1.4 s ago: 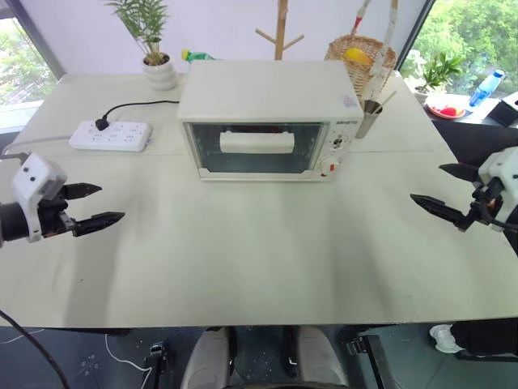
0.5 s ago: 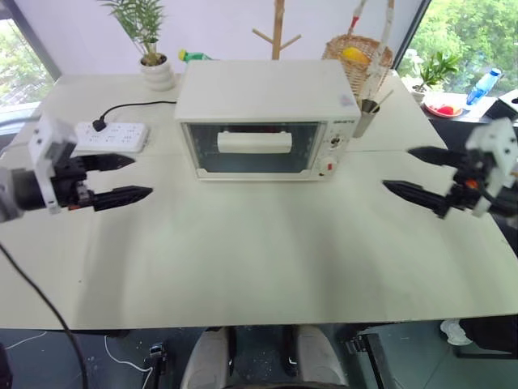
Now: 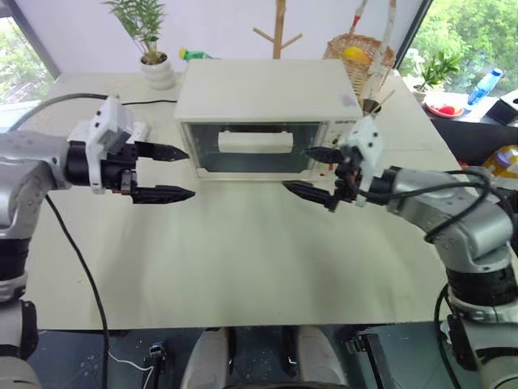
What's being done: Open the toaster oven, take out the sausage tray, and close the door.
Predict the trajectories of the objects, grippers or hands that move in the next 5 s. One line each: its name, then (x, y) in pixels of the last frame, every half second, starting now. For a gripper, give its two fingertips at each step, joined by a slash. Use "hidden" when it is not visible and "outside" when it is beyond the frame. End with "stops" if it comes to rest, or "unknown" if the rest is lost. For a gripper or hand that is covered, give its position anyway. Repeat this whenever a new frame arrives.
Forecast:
glass oven door with white handle: (254, 152) (253, 158) (251, 164) (250, 171) (251, 172) (254, 175) (256, 196) (255, 206) (251, 206) stops
left gripper: (189, 156)/(196, 194) (190, 141)/(197, 177) (191, 125)/(199, 160) (198, 120)/(210, 152) (217, 145)/(220, 156) (223, 158)/(222, 162) (226, 193)/(223, 196) (229, 204)/(227, 207) (196, 183)/(194, 186) (176, 169)/(193, 190) (175, 164)/(198, 189)
right gripper: (303, 152)/(282, 183) (290, 160)/(274, 194) (277, 169)/(265, 205) (266, 179)/(259, 218) (267, 180)/(259, 219) (303, 191)/(287, 228) (342, 191)/(324, 233) (331, 167)/(309, 206) (287, 163)/(265, 183) (249, 156)/(237, 176) (237, 141)/(232, 162)

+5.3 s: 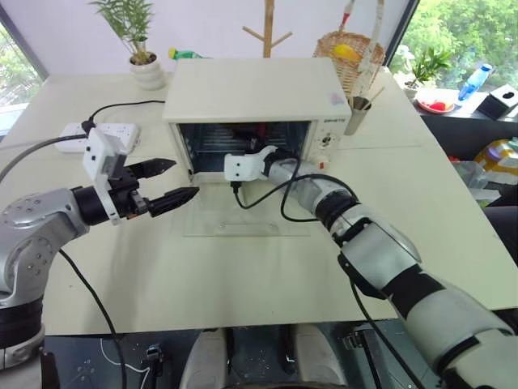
ridged metal tray: (247, 136) (245, 136) (244, 136) (244, 136) (248, 142) (254, 151) (260, 172) (262, 186) (258, 191) (252, 194) (254, 194)
red sausage: (245, 126) (242, 126) (240, 125) (239, 123) (242, 128) (248, 137) (250, 154) (250, 165) (244, 169) (239, 172) (243, 177)
red sausage: (263, 131) (260, 132) (260, 133) (261, 134) (265, 140) (272, 148) (279, 165) (281, 175) (278, 178) (273, 180) (280, 182)
left gripper: (176, 162)/(200, 189) (182, 159)/(205, 185) (187, 148)/(207, 174) (193, 131)/(209, 158) (197, 129)/(211, 157) (201, 129)/(215, 158) (199, 135)/(213, 162) (196, 165)/(208, 183) (203, 207)/(205, 212) (231, 195)/(223, 205) (230, 198)/(227, 205)
right gripper: (234, 134)/(232, 154) (234, 139)/(233, 148) (233, 144)/(234, 148) (232, 148)/(234, 152) (236, 157)/(237, 162) (241, 167)/(244, 173) (250, 189)/(252, 194) (255, 203)/(256, 208) (253, 210)/(254, 214) (248, 211)/(250, 216) (249, 211)/(251, 218)

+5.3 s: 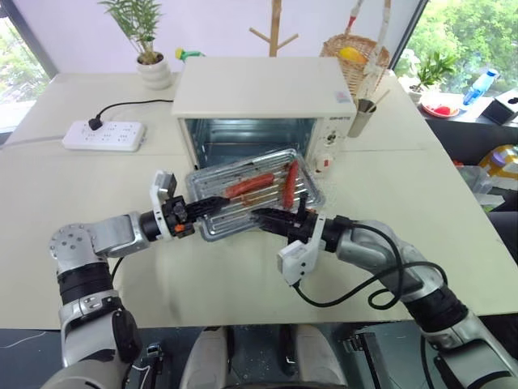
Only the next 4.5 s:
glass oven door with white handle: (250, 206) (250, 206) (250, 206) (250, 204) (250, 199) (249, 180) (252, 163) (256, 147) stops
ridged metal tray: (255, 194) (214, 208) (174, 221) (129, 224) (97, 221) (95, 221) (171, 221) (248, 221) (259, 229) (265, 224)
red sausage: (249, 186) (211, 198) (172, 211) (131, 215) (98, 213) (96, 215) (170, 214) (244, 214) (259, 223) (261, 219)
red sausage: (291, 184) (255, 189) (220, 194) (180, 190) (146, 184) (145, 188) (222, 205) (299, 221) (309, 237) (303, 224)
left gripper: (231, 200)/(228, 203) (194, 217)/(191, 221) (156, 235)/(154, 239) (117, 241)/(114, 246) (86, 240)/(84, 245) (84, 240)/(82, 244) (153, 230)/(150, 234) (221, 221)/(219, 224) (236, 226)/(234, 229) (242, 219)/(240, 221)
right gripper: (251, 211)/(253, 220) (291, 202)/(287, 220) (332, 192)/(321, 220) (338, 191)/(325, 216) (310, 202)/(305, 213) (301, 192)/(302, 196) (323, 215)/(323, 218) (344, 237)/(345, 241) (368, 226)/(350, 267) (367, 223)/(348, 265)

